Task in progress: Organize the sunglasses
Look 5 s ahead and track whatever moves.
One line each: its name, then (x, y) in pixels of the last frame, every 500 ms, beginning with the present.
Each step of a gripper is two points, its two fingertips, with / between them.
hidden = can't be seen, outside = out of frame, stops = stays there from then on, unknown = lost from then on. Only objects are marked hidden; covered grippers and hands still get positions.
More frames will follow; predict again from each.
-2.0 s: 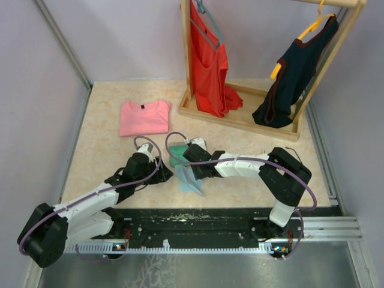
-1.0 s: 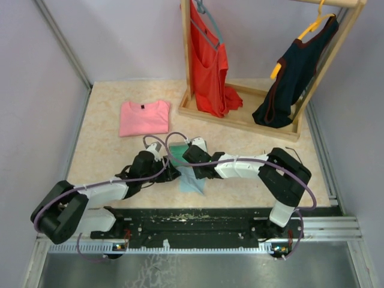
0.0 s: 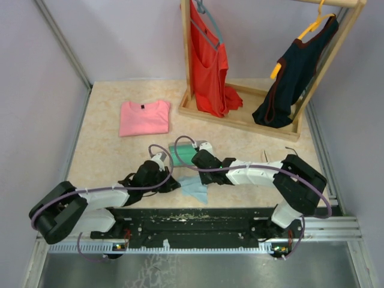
light blue cleaning cloth: (194, 188) (197, 190) (197, 190) (198, 190) (199, 191) stops
robot's left gripper: (180, 185)/(180, 185) (171, 190)/(178, 190) (172, 181)/(180, 181) (180, 181)/(185, 180) (185, 192)/(185, 192) (176, 192)/(184, 192) (177, 183)/(183, 183) (180, 183)/(185, 184) (181, 184)/(187, 185) stops

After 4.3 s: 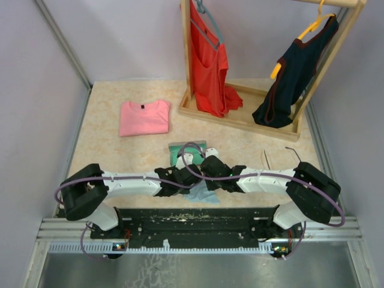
light blue cleaning cloth: (201, 192) (201, 192) (202, 192) (202, 191) (202, 190) (202, 189) (201, 189) (201, 186) (199, 182) (199, 185) (199, 187)
robot's left gripper: (181, 186)/(187, 187) (182, 186)/(187, 187) (183, 187)/(183, 187) (184, 188)/(184, 188) (187, 182)/(187, 182) (189, 180)/(189, 180) (189, 183)/(189, 183) (188, 178)/(188, 178) (187, 167)/(187, 167) (185, 175)/(185, 175) (184, 177)/(184, 177)
robot's right gripper: (207, 183)/(207, 183) (207, 183)/(207, 183) (206, 183)/(207, 183) (206, 181)/(206, 181) (210, 178)/(210, 178) (210, 179)/(211, 179) (206, 183)/(207, 183) (208, 180)/(208, 180) (210, 172)/(210, 172) (212, 175)/(212, 175) (209, 179)/(210, 179)

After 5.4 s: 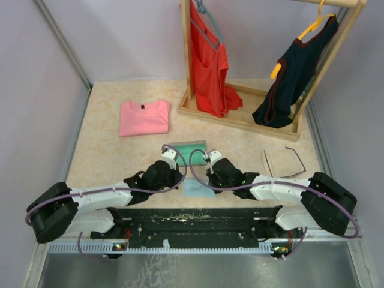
robot's right gripper: (209, 184)/(209, 184) (206, 187)/(209, 185) (212, 188)/(215, 185) (220, 178)/(226, 177) (216, 177)/(223, 176) (216, 177)/(222, 176) (215, 177)/(222, 177) (214, 178)/(220, 179) (211, 181)/(218, 181) (209, 186)/(216, 185) (211, 188)/(215, 187)

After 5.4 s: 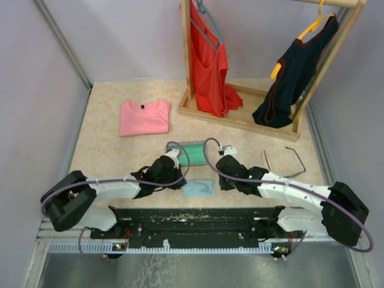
light blue cleaning cloth: (199, 188) (199, 188) (199, 188) (199, 188) (199, 189) (197, 187) (194, 182) (190, 174) (188, 166) (188, 161) (188, 159)
robot's left gripper: (185, 182)/(185, 182) (185, 182)/(185, 182) (186, 182)/(186, 182) (186, 182)/(186, 182) (185, 182)/(185, 182) (184, 178)/(184, 178) (181, 177)/(181, 177) (175, 166)/(175, 166) (174, 157)/(174, 157) (175, 153)/(175, 153) (175, 150)/(175, 150)
robot's right gripper: (220, 183)/(224, 182) (211, 181)/(217, 181) (210, 182)/(216, 182) (208, 180)/(213, 180) (211, 180)/(212, 180) (212, 177)/(212, 177) (209, 173)/(209, 173) (203, 162)/(203, 162) (202, 157)/(202, 157) (203, 153)/(203, 153) (202, 151)/(202, 151)

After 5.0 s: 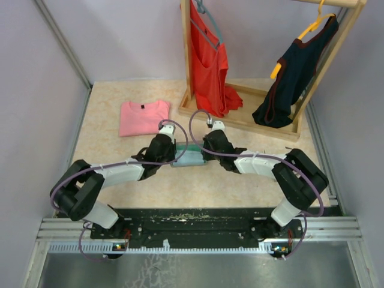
thin-framed sunglasses: (285, 167) (285, 167) (285, 167) (285, 167) (285, 167) (285, 167) (285, 167) (284, 167) (280, 167) (276, 167) (249, 164)
robot's left gripper: (175, 150)/(175, 150) (175, 150)/(175, 150) (175, 151)/(175, 151) (169, 150)/(177, 152) (157, 152)/(168, 152) (151, 160)/(163, 159) stops
robot's right gripper: (202, 151)/(202, 151) (203, 151)/(203, 151) (202, 149)/(203, 149) (202, 150)/(206, 149) (220, 150)/(226, 150) (256, 151)/(270, 158) (262, 154)/(276, 159) (262, 157)/(269, 159) (265, 160)/(266, 160) (261, 156)/(261, 156) (232, 162)/(232, 162)

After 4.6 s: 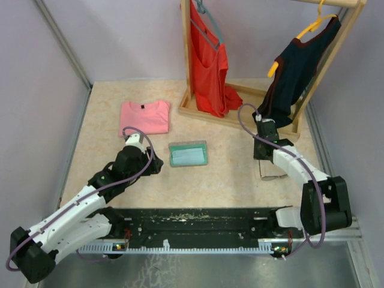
thin-framed sunglasses: (275, 167) (245, 164) (235, 167) (234, 167) (234, 167) (234, 167) (234, 167) (235, 167) (235, 168) (235, 167) (233, 161)
robot's right gripper: (258, 156)/(259, 156) (229, 164)/(229, 164) (216, 173)/(217, 172) (213, 169)/(215, 166) (245, 156)/(249, 156) (248, 165)/(253, 167) (247, 168)/(251, 169) (247, 169)/(250, 170) (248, 169)/(248, 169) (250, 167)/(250, 167) (244, 154)/(244, 154)

